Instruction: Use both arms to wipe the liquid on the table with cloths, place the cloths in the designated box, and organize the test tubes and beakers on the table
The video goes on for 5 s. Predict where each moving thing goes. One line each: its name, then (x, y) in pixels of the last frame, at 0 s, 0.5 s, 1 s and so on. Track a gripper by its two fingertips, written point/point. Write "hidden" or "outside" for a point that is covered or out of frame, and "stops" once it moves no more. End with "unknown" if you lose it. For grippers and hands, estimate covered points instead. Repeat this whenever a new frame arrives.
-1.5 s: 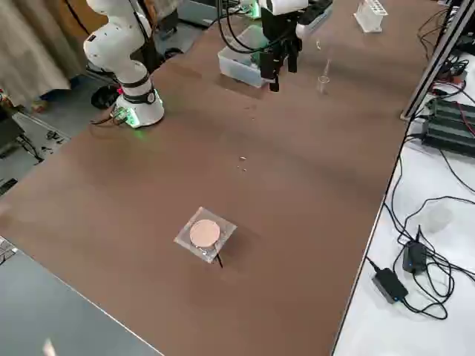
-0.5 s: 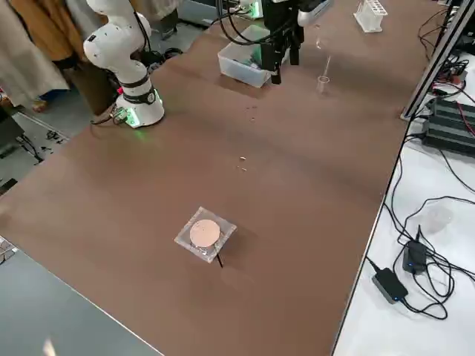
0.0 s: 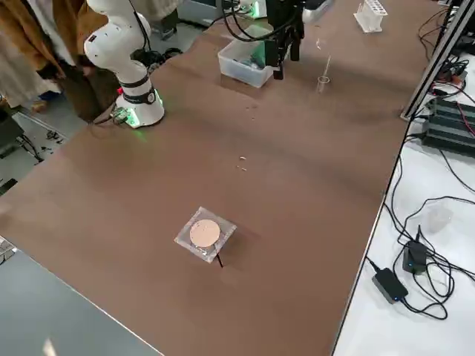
green cloth: (261, 55) (261, 55) (261, 55) (262, 55) (265, 53) (268, 51) (275, 46) (300, 30) (325, 15) (321, 29) (318, 43)
robot's left gripper: outside (275, 10)/(286, 4) (266, 33)/(277, 28) (263, 47)/(273, 40) (263, 54)/(271, 47) (267, 54)/(269, 53) (280, 46)/(280, 45) (300, 23)/(301, 22) (329, 10)/(329, 9) (331, 22)/(331, 21) (321, 41)/(321, 40)
robot's right gripper: (279, 78)/(294, 60) (273, 90)/(286, 73) (285, 101)/(293, 84) (282, 100)/(289, 84) (280, 101)/(288, 86) (280, 99)/(287, 84) (285, 93)/(294, 78) (283, 67)/(294, 56) (269, 56)/(281, 46) (255, 60)/(268, 54) (254, 79)/(267, 74)

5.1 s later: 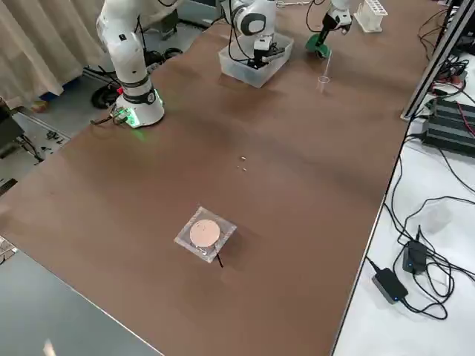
green cloth: (317, 46) (316, 39) (315, 31) (315, 25) hidden hidden hidden (330, 48) (305, 38) (283, 32) (276, 41)
gray and green cloth: (252, 65) (258, 63) (263, 62) (268, 64) (272, 84) (262, 116) (248, 150) (238, 164) (234, 149) (230, 139) (227, 152)
robot's left gripper: (320, 42)/(320, 41) (319, 42)/(319, 41) (315, 32)/(315, 30) (315, 20)/(316, 18) (321, 12)/(322, 11) (331, 19)/(331, 18) (339, 39)/(339, 37) (343, 47)/(342, 46) (322, 22)/(322, 21) (279, 25)/(279, 23) (272, 28)/(273, 23)
robot's right gripper: (254, 80)/(267, 75) (260, 80)/(265, 78) (263, 72)/(264, 72) (276, 58)/(277, 58) (281, 80)/(282, 80) (268, 124)/(269, 123) (253, 160)/(254, 158) (242, 186)/(243, 184) (242, 166)/(243, 163) (237, 143)/(238, 140) (235, 154)/(236, 152)

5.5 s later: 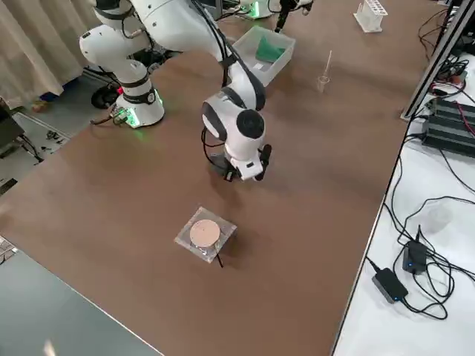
gray and green cloth: (223, 165) (224, 162) (225, 159) (225, 156) (225, 153) (224, 150) (229, 140) (236, 118) (243, 86) (249, 55) (251, 53)
robot's left gripper: (279, 28)/(280, 22) (318, 22)/(318, 16) (327, 33)/(327, 28) (338, 39)/(336, 36) (334, 47)/(332, 44) (336, 48)/(334, 46) (331, 50)/(330, 49) (331, 52)/(330, 50) stops
robot's right gripper: (230, 172)/(231, 170) (231, 148)/(232, 145) (236, 143)/(237, 140) (240, 170)/(240, 167) (241, 170)/(242, 168) (239, 149)/(240, 147) (245, 130)/(246, 127) (256, 99)/(257, 97) (260, 56)/(261, 53) (257, 34)/(259, 32) (253, 35)/(259, 30)

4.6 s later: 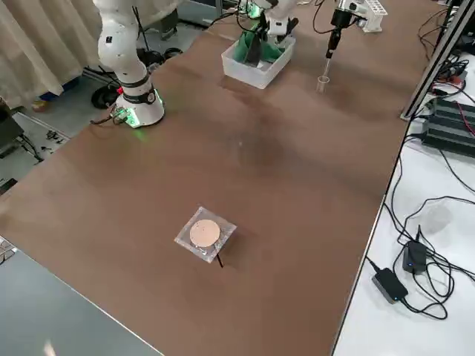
gray and green cloth: (250, 48) (251, 55) (252, 61) stops
glass test tube: (327, 70) (329, 68) (331, 65) (341, 44) (355, 26) (367, 14) stops
robot's left gripper: (331, 53)/(331, 53) (332, 53)/(332, 52) (337, 45)/(336, 44) (344, 27)/(343, 27) (363, 7)/(362, 5) outside outside outside outside outside outside
robot's right gripper: (258, 34)/(259, 32) (254, 37)/(262, 30) (282, 48)/(294, 31) (305, 86)/(305, 66) (321, 89)/(310, 72) (329, 82)/(312, 73) (332, 87)/(315, 81) (331, 90)/(314, 84) (330, 81)/(314, 76) (329, 80)/(323, 78) (339, 81)/(334, 80)

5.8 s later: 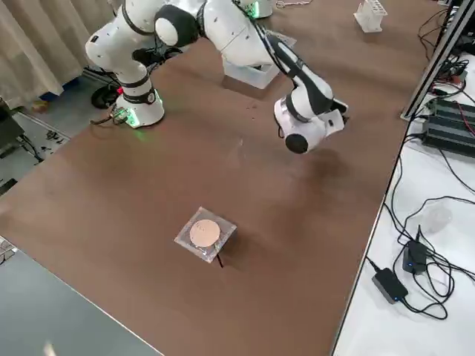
small glass beaker: hidden hidden hidden hidden hidden (206, 212) (200, 216) stops
robot's right gripper: (339, 110)/(333, 107) (319, 125)/(313, 121) (284, 137)/(277, 133) (245, 168)/(239, 162) (224, 192)/(218, 185) (221, 212)/(216, 205) (218, 216)/(211, 206) (215, 219)/(201, 199) (215, 221)/(198, 198) (201, 227)/(185, 202) (183, 231)/(168, 205)

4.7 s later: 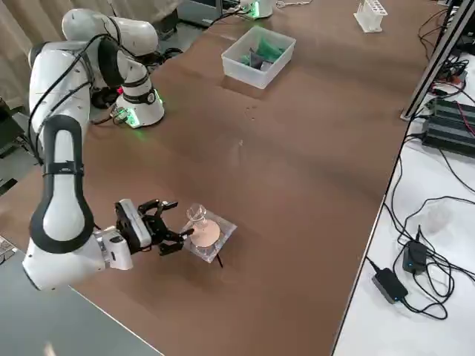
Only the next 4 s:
robot's right gripper: (193, 229)/(178, 204) (187, 227)/(171, 201) (243, 188)/(220, 165) (330, 127)/(307, 106) (350, 99)/(337, 75) (328, 97)/(323, 75) (280, 85)/(288, 63) (268, 78)/(278, 57) (268, 77)/(279, 57)

